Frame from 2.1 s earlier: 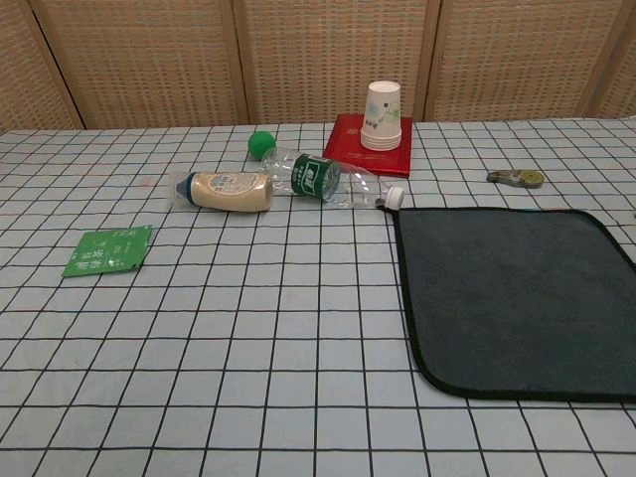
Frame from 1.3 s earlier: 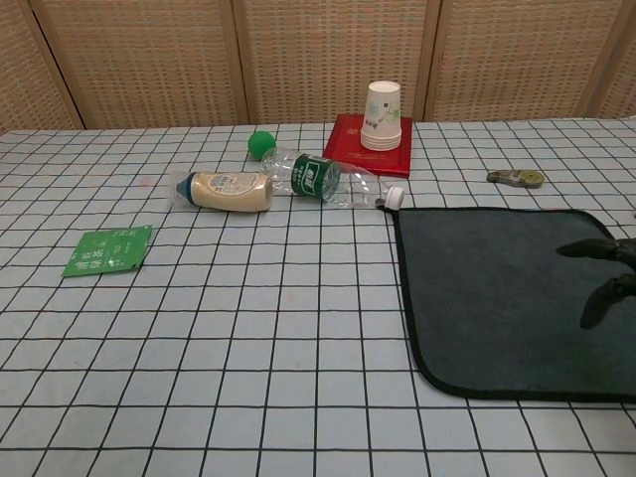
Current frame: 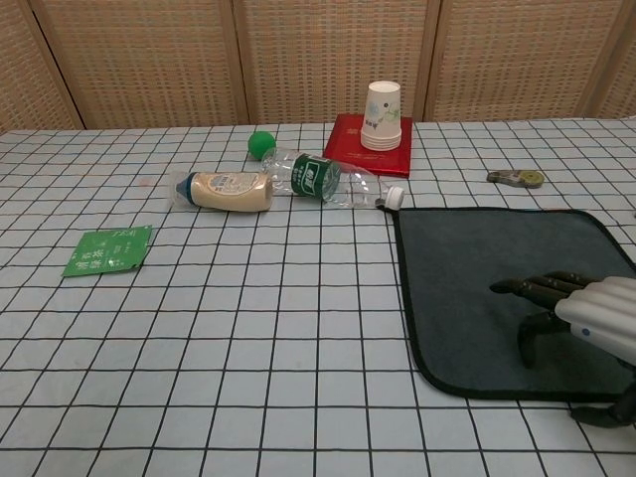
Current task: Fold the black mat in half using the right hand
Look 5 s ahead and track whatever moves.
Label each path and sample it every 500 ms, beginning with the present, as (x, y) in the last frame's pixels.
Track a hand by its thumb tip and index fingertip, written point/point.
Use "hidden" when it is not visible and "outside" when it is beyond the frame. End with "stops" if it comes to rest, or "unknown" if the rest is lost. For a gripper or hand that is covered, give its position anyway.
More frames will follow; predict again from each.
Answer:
black and yellow cloth mat: (529, 301) (529, 300) (529, 294) (530, 291) (534, 311) (541, 347) (534, 321) (531, 305) (529, 298) stops
right robot hand: (570, 413)/(529, 367) (567, 399)/(533, 357) (561, 372)/(543, 355) (556, 362)/(551, 354) (570, 389)/(564, 381) (588, 444)/(579, 436) (567, 334)/(554, 320) (545, 279)/(531, 261) (532, 265)/(519, 249) (529, 264)/(504, 238) (545, 270)/(469, 197)

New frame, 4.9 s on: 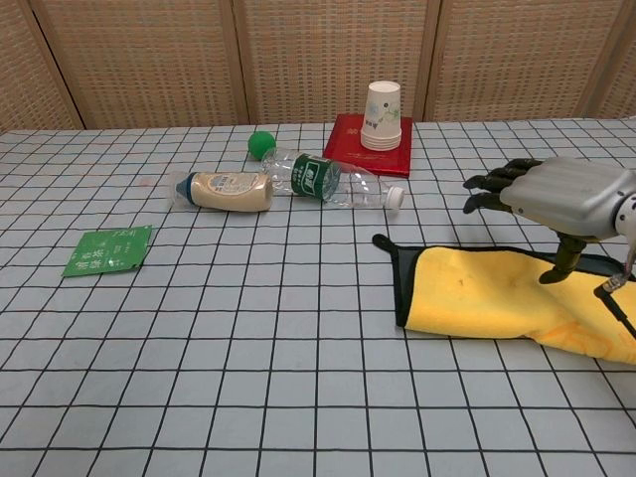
right robot hand: (540, 281)/(464, 212) (586, 259)/(518, 188) (633, 280)/(586, 232) (634, 292)/(607, 264) (628, 296)/(609, 274) (626, 299)/(614, 279) (623, 294)/(625, 282) (617, 280)/(621, 269) (611, 266)/(609, 255) (612, 268)/(596, 245) (579, 258)/(541, 203)

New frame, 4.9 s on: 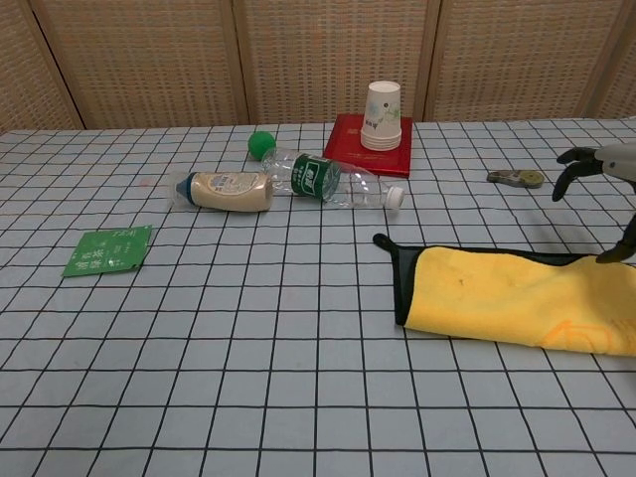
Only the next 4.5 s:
right robot hand: (596, 260)/(555, 200) (512, 248)/(488, 217) (460, 256)/(446, 238) (454, 258)/(446, 249) (448, 258)/(449, 254) (440, 248)/(441, 244) (428, 246)/(427, 242) (432, 240)/(401, 183) (469, 200)/(421, 104) outside

